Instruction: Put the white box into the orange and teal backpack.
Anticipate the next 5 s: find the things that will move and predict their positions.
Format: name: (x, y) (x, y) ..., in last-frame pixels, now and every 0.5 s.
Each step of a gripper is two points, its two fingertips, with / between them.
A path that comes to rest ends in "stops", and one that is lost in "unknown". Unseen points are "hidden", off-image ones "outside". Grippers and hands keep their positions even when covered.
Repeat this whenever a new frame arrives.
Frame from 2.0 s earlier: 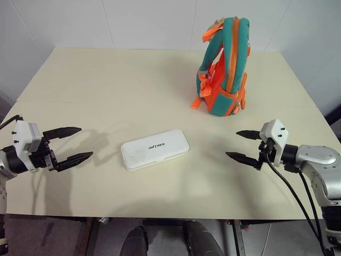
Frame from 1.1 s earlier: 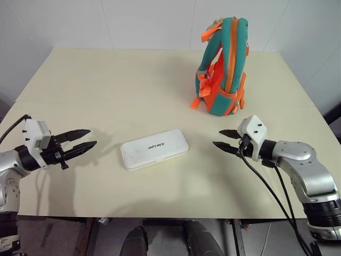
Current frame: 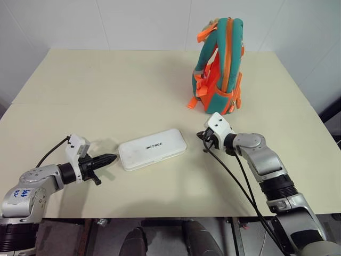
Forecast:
white box: (155, 149) (155, 149) (158, 155) (161, 161) (162, 163) stops
left gripper: (117, 155)/(117, 157) (123, 157)/(124, 158) (125, 158)/(125, 160) (126, 160)/(127, 162) (122, 165)/(122, 167) (110, 147)/(117, 155) (111, 141)/(121, 152) (125, 153)/(132, 156) (129, 157)/(135, 156) (133, 158)/(138, 157) (138, 158)/(143, 157)
right gripper: (197, 133)/(196, 135) (188, 142)/(188, 144) (192, 154)/(192, 155) (196, 165)/(196, 166) (205, 166)/(204, 167) (225, 150)/(219, 162) (226, 142)/(216, 161) (214, 141)/(204, 161) (209, 142)/(200, 163) stops

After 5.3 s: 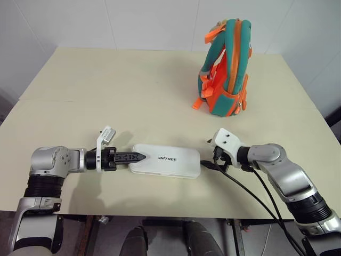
white box: (165, 161) (162, 154) (159, 146) (149, 139) (141, 138) (138, 138) (134, 131) (128, 117) (127, 113) (131, 115) (138, 115)
orange and teal backpack: (223, 69) (223, 69) (223, 69) (223, 69) (223, 69) (218, 70) (216, 82) (225, 99) (233, 110) (238, 116) (246, 113)
tan plush keychain: (216, 29) (216, 29) (216, 29) (216, 29) (216, 29) (207, 31) (193, 46) (192, 66) (192, 79) (198, 82) (210, 76)
left gripper: (141, 158)/(147, 157) (139, 153)/(144, 150) (136, 145)/(141, 142) (127, 139)/(131, 136) (120, 139)/(123, 136) (117, 140)/(120, 137) (113, 134)/(116, 130) (106, 122)/(108, 118) (105, 118)/(107, 113) (110, 119)/(112, 115) (117, 119)/(119, 115)
right gripper: (207, 141)/(199, 162) (216, 130)/(204, 148) (228, 117)/(211, 132) (236, 98)/(215, 106) (240, 80)/(218, 84) (233, 76)/(220, 80) (231, 90)/(223, 94) (243, 109)/(236, 112) (251, 121)/(245, 124) (256, 130)/(249, 134) (277, 131)/(259, 145)

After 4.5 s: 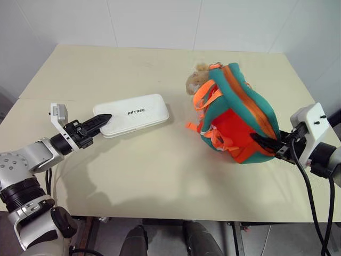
white box: (131, 115) (138, 115) (142, 115) (142, 115) (139, 115) (133, 115) (130, 115) (129, 115) (124, 112) (120, 109) (117, 104)
orange and teal backpack: (238, 116) (246, 113) (249, 112) (249, 112) (250, 112) (252, 110) (254, 109) (250, 110) (238, 117) (227, 126) (226, 128)
tan plush keychain: (198, 82) (210, 76) (215, 74) (215, 74) (216, 73) (218, 72) (221, 71) (213, 75) (188, 101) (175, 126) (179, 135)
left gripper: (110, 119)/(112, 115) (117, 119)/(119, 115) (120, 118)/(123, 115) (121, 118)/(124, 114) (117, 118)/(120, 114) (112, 118)/(115, 114) (109, 118)/(111, 114) (108, 119)/(110, 115) (103, 116)/(106, 112) (99, 113)/(102, 109) (94, 107)/(98, 103)
right gripper: (256, 130)/(249, 134) (277, 131)/(259, 145) (290, 151)/(270, 169) (264, 161)/(249, 182) (232, 141)/(216, 160) (228, 116)/(206, 126) (229, 99)/(206, 104) (214, 102)/(201, 105) (197, 133)/(191, 136) (201, 161)/(198, 164) (215, 165)/(213, 169)

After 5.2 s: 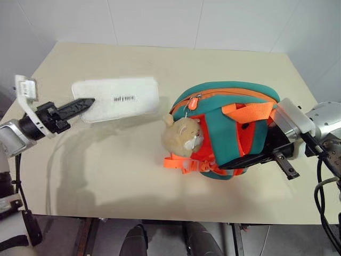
white box: (116, 100) (119, 100) (124, 101) (135, 105) (145, 109) (179, 109) hidden hidden hidden hidden hidden
orange and teal backpack: (226, 127) (223, 125) (221, 123) (222, 124) (224, 124) (223, 124) (225, 123) (223, 123) stops
tan plush keychain: (182, 136) (186, 133) (190, 130) (186, 130) (183, 131) (179, 134) (179, 129) (178, 129) (179, 131) stops
left gripper: (92, 103)/(95, 99) (88, 101)/(92, 103) (88, 99)/(94, 106) (101, 100)/(105, 109) (115, 102)/(117, 112) (152, 103)/(153, 116) (188, 107)/(187, 119) (189, 100)/(184, 119) (161, 96)/(165, 125) (164, 98)/(174, 128) (170, 105)/(181, 132)
right gripper: (221, 164)/(218, 167) (219, 159)/(216, 162) (216, 155)/(214, 157) (215, 156)/(213, 159) (214, 157)/(212, 160) (213, 156)/(210, 159) (213, 155)/(210, 159) (211, 154)/(209, 158) (210, 153)/(207, 156) (208, 152)/(205, 155) (207, 150)/(204, 153)

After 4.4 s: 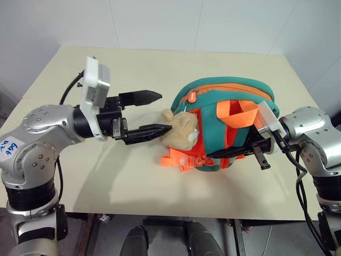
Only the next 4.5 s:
orange and teal backpack: (221, 122) (221, 122) (221, 121) (221, 121) (218, 116) (215, 117) (212, 116) (214, 118) (216, 120) (217, 122)
tan plush keychain: (179, 130) (181, 131) (182, 131) (183, 132) (162, 116) (140, 111) (137, 133) (142, 135) (147, 137) (150, 140)
left gripper: (163, 96)/(173, 127) (169, 104)/(179, 131) (175, 112)/(186, 135) (180, 119)/(190, 137) (157, 105)/(164, 116) (138, 101)/(142, 112) (135, 123)/(139, 133) (137, 118)/(141, 133) (139, 113)/(144, 133) (135, 109)/(141, 131)
right gripper: (208, 153)/(206, 156) (207, 151)/(204, 154) (206, 149)/(203, 152) (205, 148)/(202, 150) (210, 133)/(207, 135) (210, 135)/(208, 138) (212, 136)/(209, 139) (218, 135)/(213, 149) (224, 134)/(216, 159) (234, 132)/(225, 161)

